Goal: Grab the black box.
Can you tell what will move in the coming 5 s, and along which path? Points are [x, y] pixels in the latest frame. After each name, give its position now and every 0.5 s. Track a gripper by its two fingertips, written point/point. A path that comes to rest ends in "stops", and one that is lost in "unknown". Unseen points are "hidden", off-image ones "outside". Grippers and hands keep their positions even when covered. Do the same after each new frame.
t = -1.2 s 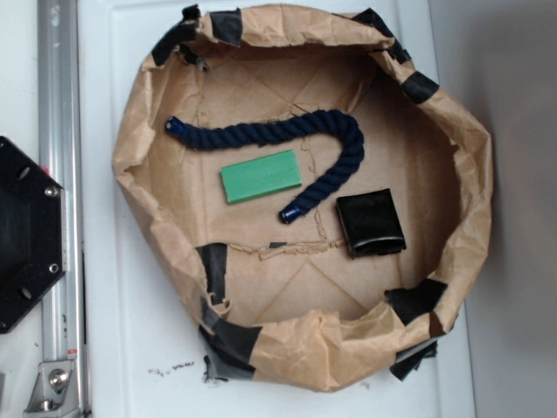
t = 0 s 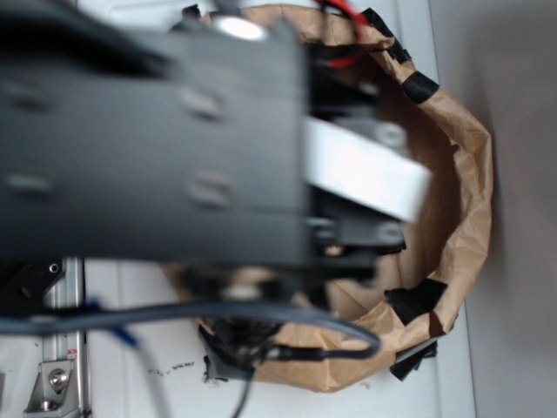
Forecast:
robot gripper: [261, 253]/[305, 113] [281, 233]/[329, 115] [302, 214]/[354, 116] [318, 198]/[374, 118] [310, 207]/[366, 129] [302, 220]/[359, 145] [295, 225]/[362, 155] [283, 233]/[365, 167] [311, 235]/[375, 181] [349, 235]/[387, 196] [326, 237]/[356, 201]

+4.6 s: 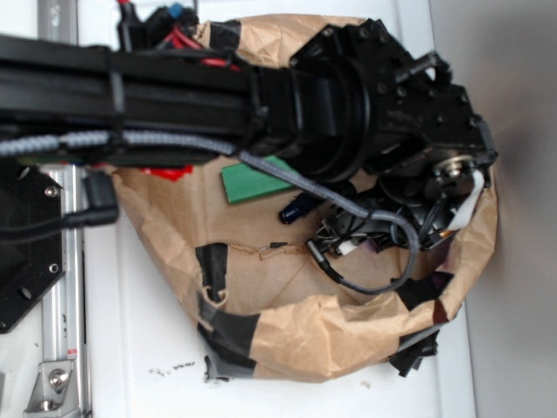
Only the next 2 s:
robot gripper: [357, 235]/[389, 199] [318, 237]/[348, 201] [296, 214]/[321, 175] [279, 184]/[297, 142] [268, 165]/[283, 122]

